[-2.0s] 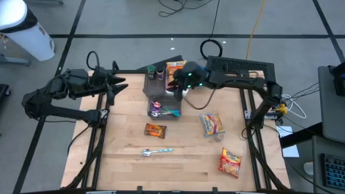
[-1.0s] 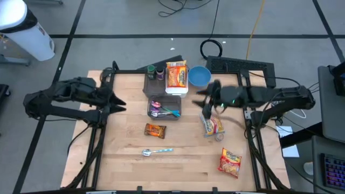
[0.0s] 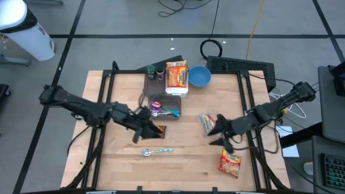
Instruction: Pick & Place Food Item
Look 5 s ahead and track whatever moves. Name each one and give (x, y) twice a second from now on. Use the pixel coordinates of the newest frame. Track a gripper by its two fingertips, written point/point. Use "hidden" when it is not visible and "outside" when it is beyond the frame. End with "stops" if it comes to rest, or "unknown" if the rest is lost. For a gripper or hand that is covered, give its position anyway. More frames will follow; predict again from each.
red ramen packet: (230, 163) (230, 163) (230, 163) (230, 163) (230, 163) (229, 164) (229, 164) (229, 164) (229, 164) (217, 157) (204, 147)
robot's left gripper: (162, 133)/(161, 137) (175, 136)/(175, 139) (176, 128)/(177, 131) stops
robot's right gripper: (209, 144)/(208, 135) (232, 158)/(226, 151) (228, 157)/(220, 152) (227, 153)/(220, 149) (232, 153)/(226, 150) (225, 155)/(221, 152) (221, 158)/(216, 155) (219, 158)/(215, 155) (218, 157)/(217, 157) (215, 156)/(215, 156) (203, 144)/(203, 144)

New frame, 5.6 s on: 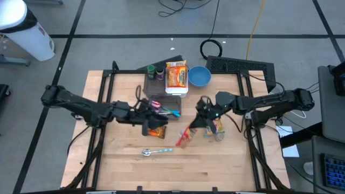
red ramen packet: (187, 135) (182, 111) (178, 97) (176, 95) (176, 95) (176, 94) (176, 95) (175, 95) (174, 99) (173, 107) (172, 116)
robot's left gripper: (169, 120)/(169, 123) (160, 105)/(161, 110) (160, 99)/(161, 105) (159, 97)/(161, 103) (164, 95)/(166, 101) (164, 91)/(166, 97) (165, 94)/(166, 95) (165, 91)/(165, 91) (165, 96)/(165, 96) (164, 108)/(164, 108) (169, 116)/(169, 116)
robot's right gripper: (188, 127)/(188, 127) (183, 98)/(183, 98) (182, 87)/(182, 87) (179, 85)/(179, 85) (180, 84)/(180, 84) (180, 84)/(180, 84) (180, 84)/(180, 84) (180, 85)/(180, 85) (183, 88)/(180, 85) (182, 96)/(179, 88) (180, 107)/(176, 100)

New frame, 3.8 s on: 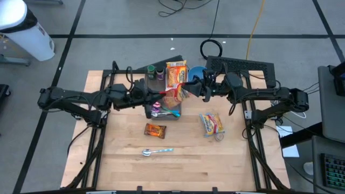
red ramen packet: (175, 95) (174, 104) (172, 112) (171, 121) (172, 120) (172, 113) (172, 105) (174, 93) (167, 65) (163, 58) (169, 50)
robot's left gripper: (166, 93)/(166, 93) (163, 102)/(163, 102) (168, 116)/(168, 116) (170, 115)/(170, 115) (170, 115)/(170, 115) (171, 112)/(171, 113) (172, 103)/(172, 106) (156, 85)/(155, 91) (133, 79)/(133, 86) (130, 77)/(131, 84) (144, 70)/(146, 77)
robot's right gripper: (182, 86)/(181, 84) (182, 91)/(180, 86) (182, 100)/(179, 92) (178, 115)/(174, 109) (178, 116)/(175, 111) (175, 112)/(175, 112) (175, 110)/(175, 110) (177, 86)/(177, 86) (173, 60)/(173, 60) (165, 51)/(165, 51) (171, 43)/(171, 43)

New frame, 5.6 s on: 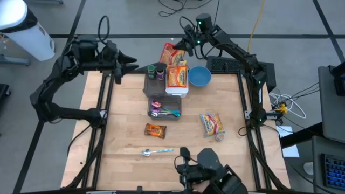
red ramen packet: (172, 56) (176, 72) (176, 77) (176, 80) stops
robot's left gripper: (137, 60)/(138, 66) (134, 59)/(136, 65) (135, 60)/(136, 65) (136, 62)/(138, 67) (140, 64)/(142, 69) (140, 64)/(142, 69) (140, 65)/(142, 69) (137, 67)/(139, 72) (126, 88)/(127, 93) (119, 101)/(119, 107) (136, 123)/(136, 127)
robot's right gripper: (173, 48)/(173, 48) (176, 62)/(176, 62) (177, 69)/(177, 69) (173, 74)/(173, 74) (174, 76)/(174, 76) (173, 74)/(173, 74) (173, 73)/(174, 70) (175, 59)/(177, 54) (166, 83)/(166, 75) (157, 118)/(155, 110) (158, 128)/(158, 121)

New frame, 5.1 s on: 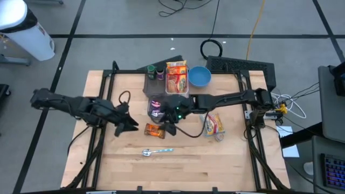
small orange and brown snack packet: (155, 130) (155, 130) (155, 130) (155, 130) (155, 130) (155, 130) (155, 130) (155, 130) (153, 130) (158, 129) (163, 128)
robot's left gripper: (139, 125)/(138, 130) (140, 126)/(141, 130) (140, 122)/(141, 126) (142, 123)/(144, 128) (143, 125)/(145, 129) (144, 125)/(146, 129) (144, 125)/(146, 129) (144, 125)/(146, 129) (143, 125)/(145, 129) (143, 126)/(144, 130) (147, 123)/(148, 128)
robot's right gripper: (158, 129)/(159, 123) (161, 128)/(164, 127) (167, 128)/(171, 128) (164, 128)/(169, 128) (159, 134)/(164, 133) (162, 134)/(167, 132) (162, 132)/(167, 132) (163, 131)/(165, 131) (163, 130)/(163, 130) (161, 133)/(161, 133) (166, 129)/(166, 129)

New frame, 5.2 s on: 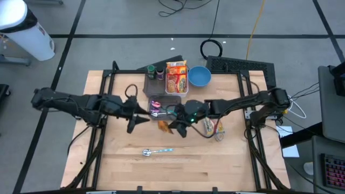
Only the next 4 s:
small orange and brown snack packet: (165, 127) (177, 127) (188, 125) (186, 125) (185, 123) (182, 122) (180, 120) (176, 114) (163, 86)
robot's left gripper: (150, 114)/(150, 120) (170, 114)/(169, 120) (184, 114)/(182, 121) (188, 116)/(186, 122) (186, 117)/(184, 122) (185, 117)/(185, 119) (184, 119)/(184, 119) (183, 111)/(183, 111) (165, 76)/(165, 76)
robot's right gripper: (169, 127)/(169, 127) (178, 127)/(178, 127) (188, 125)/(188, 125) (187, 124)/(187, 124) (187, 122)/(187, 122) (187, 122)/(187, 122) (187, 122)/(187, 122) (187, 119)/(186, 114) (196, 99)/(195, 92)

